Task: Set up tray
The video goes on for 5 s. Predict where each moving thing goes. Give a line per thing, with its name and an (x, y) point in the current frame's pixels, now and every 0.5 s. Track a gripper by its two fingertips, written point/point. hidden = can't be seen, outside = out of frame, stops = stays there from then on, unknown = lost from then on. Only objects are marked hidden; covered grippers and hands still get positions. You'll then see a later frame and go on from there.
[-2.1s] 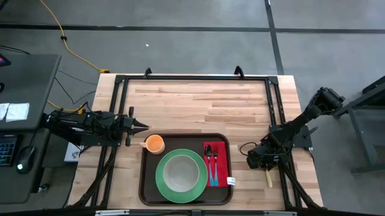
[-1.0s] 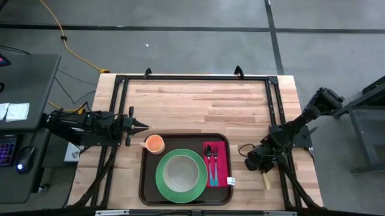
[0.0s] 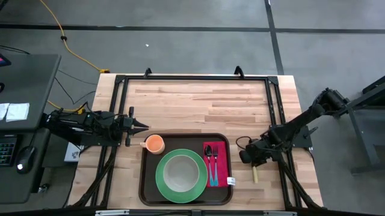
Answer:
knife with cream handle: (253, 160) (250, 157) (247, 155) (243, 148) (244, 149) (239, 149) (234, 149) (229, 150) (224, 153) (219, 160) (219, 161)
robot's right gripper: (252, 167)/(253, 167) (252, 168)/(253, 168) (247, 163)/(248, 164) (241, 156)/(242, 156) (243, 157)/(244, 158) (241, 157)/(242, 157) (236, 156)/(237, 156) (226, 154)/(227, 155) (221, 156)/(221, 157) (218, 164)/(219, 164) (218, 165)/(218, 166)

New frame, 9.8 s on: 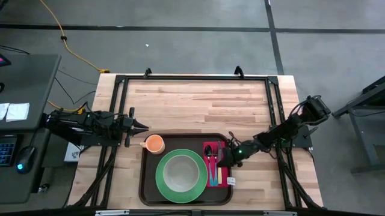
robot's left gripper: (148, 128)/(148, 130) (148, 128)/(148, 130) (148, 128)/(148, 130) (148, 128)/(148, 130) (147, 127)/(147, 130) (143, 124)/(143, 127) stops
robot's right gripper: (217, 167)/(218, 168) (212, 160)/(213, 160) (212, 156)/(212, 156) (209, 146)/(209, 146) (209, 144)/(209, 144) (210, 139)/(210, 139) (212, 135)/(212, 135) (218, 130)/(218, 130) (229, 128)/(229, 128) (236, 132)/(236, 132) (238, 130)/(238, 130)

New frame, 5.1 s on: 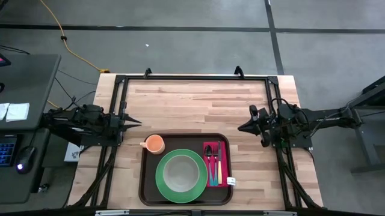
robot's left gripper: (142, 122)/(142, 125) (143, 120)/(143, 123) (146, 120)/(146, 122) (149, 122)/(149, 125) stops

